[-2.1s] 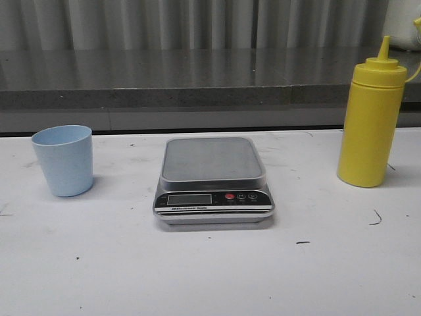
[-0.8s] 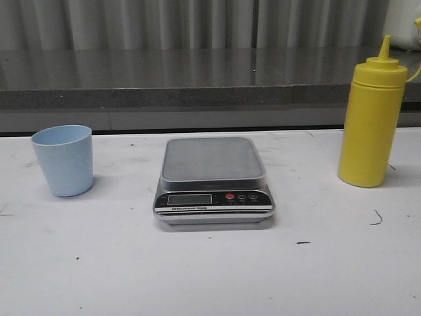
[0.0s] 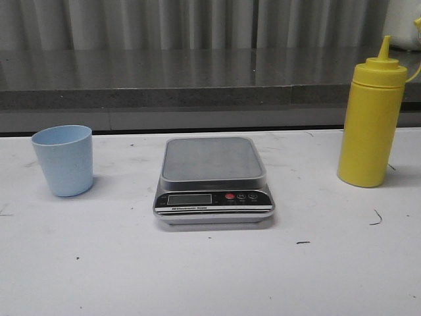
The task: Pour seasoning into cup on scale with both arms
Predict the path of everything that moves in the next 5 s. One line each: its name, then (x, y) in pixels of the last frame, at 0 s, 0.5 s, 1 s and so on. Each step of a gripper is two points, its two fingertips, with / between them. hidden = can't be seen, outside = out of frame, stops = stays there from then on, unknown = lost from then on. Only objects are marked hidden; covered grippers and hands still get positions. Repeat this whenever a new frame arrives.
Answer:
light blue cup: (64, 161) (64, 161) (64, 161) (64, 161) (64, 161) (64, 161) (64, 161) (64, 161) (65, 160) (79, 129) (143, 85)
robot's left gripper: outside outside outside outside outside outside/(5, 99) (10, 125)/(47, 125) (37, 152)/(70, 153) (49, 156)/(58, 156) (53, 126)/(54, 126) (130, 62)/(132, 62)

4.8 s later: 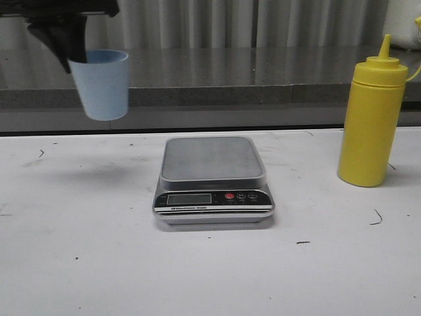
light blue cup: (101, 84) (191, 86) (199, 116) (202, 129) stops
robot's left gripper: (87, 78)/(89, 78) (173, 86)/(174, 86) (183, 123)/(185, 123) (181, 123)/(187, 123) (169, 113)/(195, 115) (107, 14)/(137, 15) outside outside stops

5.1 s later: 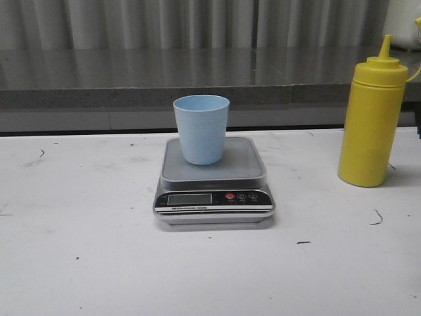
yellow squeeze bottle: (372, 120) (372, 120) (372, 120) (372, 120) (373, 119) (371, 105) (342, 55) (311, 37) (297, 43) (296, 49) (292, 43)
robot's right gripper: outside (401, 147)/outside (375, 148)/outside (352, 150)/(395, 153) (352, 144)/(385, 146) (349, 141)/(382, 138) (334, 95)/(363, 77) (305, 62)/(330, 36) (301, 91)/(316, 60) (307, 77)/(313, 43) (302, 77)/(299, 43)

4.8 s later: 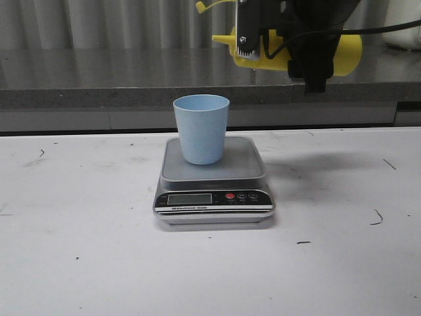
yellow squeeze bottle: (294, 49) (290, 36) (286, 23) (288, 29) (292, 38) (356, 54) (405, 73) (401, 97) (393, 111) (391, 118) (391, 118)
robot's right gripper: (306, 84)/(306, 50) (299, 64)/(290, 30) (300, 56)/(289, 22) (301, 55)/(289, 22) (295, 76)/(310, 44) (348, 84)/(381, 66) (392, 111)/outside (380, 129)/(412, 126) (370, 141)/(400, 142) (368, 146)/(402, 144) (400, 151)/outside

